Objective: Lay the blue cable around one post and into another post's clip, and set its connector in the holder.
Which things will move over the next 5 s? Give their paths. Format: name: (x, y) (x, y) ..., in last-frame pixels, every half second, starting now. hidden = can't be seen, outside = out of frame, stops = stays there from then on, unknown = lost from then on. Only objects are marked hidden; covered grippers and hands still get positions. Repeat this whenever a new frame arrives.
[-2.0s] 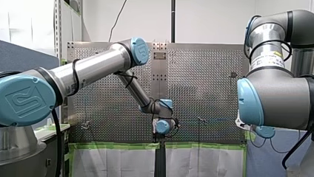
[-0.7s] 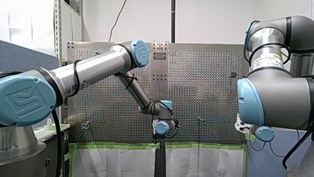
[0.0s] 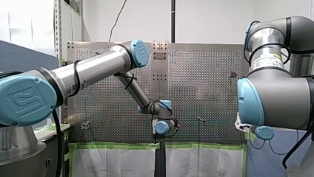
blue cable with connector: (146, 105) (146, 105) (146, 104) (146, 103) (146, 103) (146, 103) (146, 103) (146, 102) (146, 99) (145, 97) (145, 95)
robot's left gripper: (176, 123) (177, 123) (182, 129) (195, 126) (196, 124) (196, 124) (196, 124) (191, 121) (181, 109) (170, 98) (164, 89)

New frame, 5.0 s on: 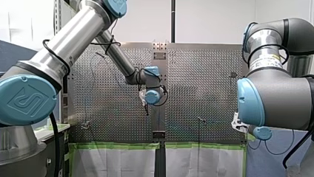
blue cable with connector: (145, 95) (144, 94) (144, 94) (145, 95) (146, 96) (147, 97) (148, 97) (150, 95) stops
robot's left gripper: (164, 89) (158, 83) (154, 78) (149, 75) (144, 81) (138, 90) (130, 102) (124, 110) (122, 110) stops
robot's right gripper: (244, 123) (243, 124) (247, 124) (250, 118) (246, 106) (235, 95) (226, 89) (228, 76) (232, 63) (234, 69) (238, 72)

